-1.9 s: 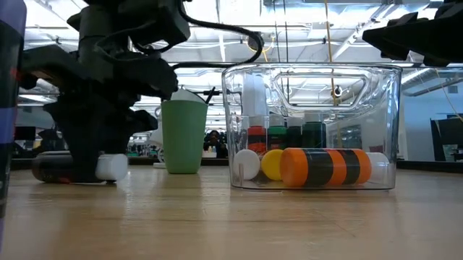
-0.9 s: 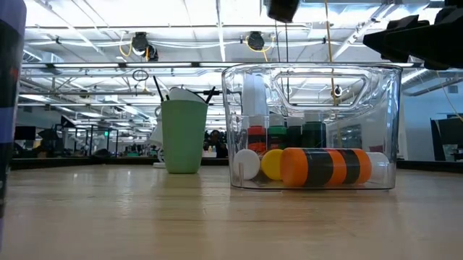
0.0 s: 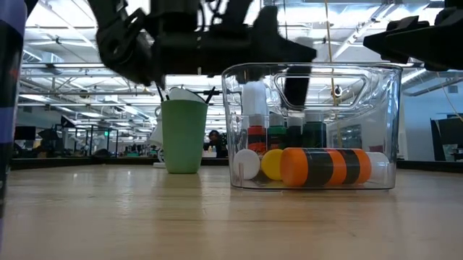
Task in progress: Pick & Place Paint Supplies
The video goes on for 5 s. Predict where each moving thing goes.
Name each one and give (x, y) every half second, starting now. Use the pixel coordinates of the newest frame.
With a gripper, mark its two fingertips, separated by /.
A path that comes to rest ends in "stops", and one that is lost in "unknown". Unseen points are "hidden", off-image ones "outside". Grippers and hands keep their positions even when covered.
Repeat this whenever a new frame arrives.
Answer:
dark paint bottle with white cap: (299, 72) (288, 82) (280, 121) (280, 143) (282, 147) stops
purple paint bottle: (4, 101) (4, 101) (4, 101) (4, 101) (4, 101) (4, 101) (4, 101) (5, 101) (10, 100) (116, 56) (246, 28)
left gripper: (316, 53)/(310, 57) (305, 58)/(299, 64) (310, 76)/(296, 82) (312, 80)/(295, 88) outside outside outside outside (18, 0)/(43, 11) outside outside

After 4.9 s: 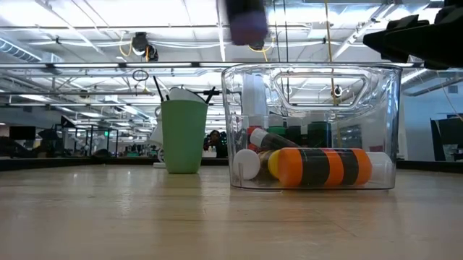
purple paint bottle: (245, 4) (251, 94) (246, 126) (243, 142) stops
left gripper: outside (256, 74)/(246, 76) (257, 106)/(242, 101) (256, 125)/(235, 117) (239, 108)/(220, 92) (213, 22)/(199, 14) outside outside outside outside outside

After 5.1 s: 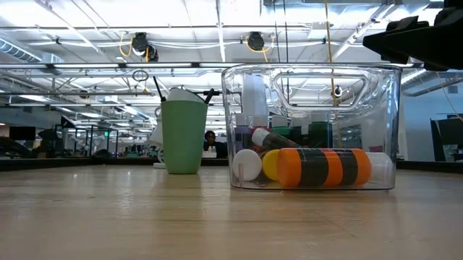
large white paint bottle: hidden hidden hidden (16, 7) (89, 14) (211, 25) (258, 64) (262, 94) (263, 102) (259, 106) (255, 106)
left gripper: outside outside outside outside outside (260, 0)/(237, 0) (267, 14)/(242, 26) (276, 23)/(246, 47) (274, 27)/(241, 51) (264, 32)/(232, 53) (255, 30)/(228, 55)

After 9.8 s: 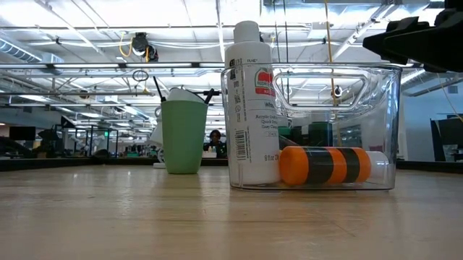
dark paint bottle with white cap: (283, 147) (283, 147) (283, 147) (283, 147) (283, 147) (279, 145) (271, 144) (275, 144) stops
large white paint bottle: (252, 105) (252, 105) (252, 105) (252, 105) (252, 105) (252, 105) (242, 105) stops
large light green paint bottle: hidden hidden (317, 1) (340, 59) (344, 86) (337, 100) (308, 103) (315, 106) stops
clear plastic bin: (312, 126) (312, 126) (312, 126) (312, 126) (312, 126) (312, 126) (302, 126) stops
orange paint bottle: (333, 165) (333, 165) (333, 165) (333, 165) (333, 165) (333, 165) (323, 166) stops
left gripper: outside outside outside (347, 9)/(327, 22) (348, 27)/(327, 38) (342, 43)/(322, 52) (317, 48)/(297, 58) (329, 52)/(307, 61) outside outside outside

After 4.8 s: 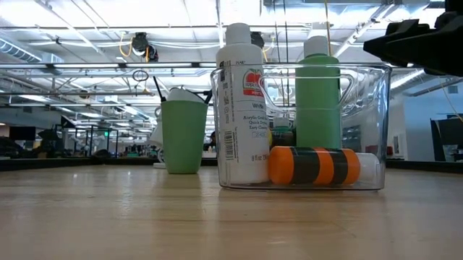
left gripper: outside outside outside (128, 64)/(109, 76) (120, 83)/(104, 93) (117, 92)/(102, 101) stops
right gripper: (363, 45)/(385, 46) (356, 48)/(374, 50) (350, 51)/(363, 53) (346, 52)/(356, 55) (355, 47)/(362, 50) stops

